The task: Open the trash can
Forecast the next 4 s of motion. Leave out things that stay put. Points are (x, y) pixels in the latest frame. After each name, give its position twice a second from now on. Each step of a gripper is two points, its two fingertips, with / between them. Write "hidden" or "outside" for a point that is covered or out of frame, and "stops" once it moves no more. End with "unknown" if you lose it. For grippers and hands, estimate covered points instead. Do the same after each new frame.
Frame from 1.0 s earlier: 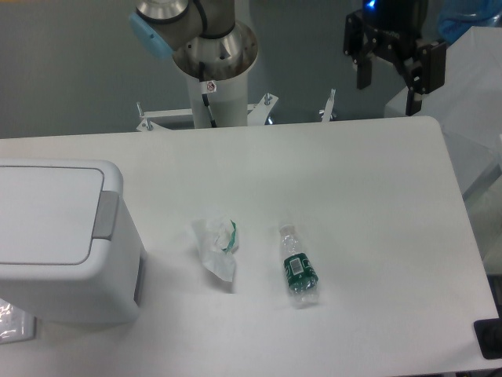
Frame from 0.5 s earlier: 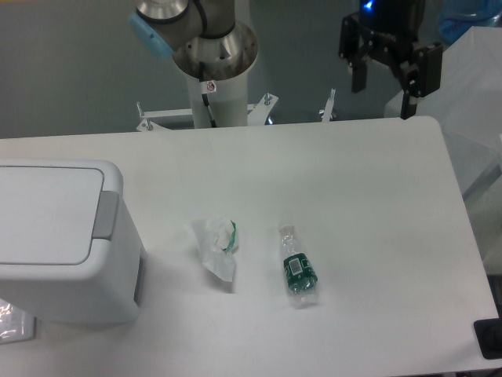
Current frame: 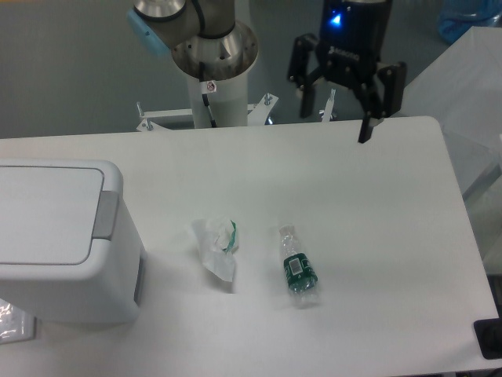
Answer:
gripper: (362, 139)/(309, 116) (314, 166)/(247, 151) (238, 198)/(176, 181) (195, 218)/(131, 208) (175, 224)/(113, 217) (166, 225)/(104, 218) (167, 228)/(106, 221) stops

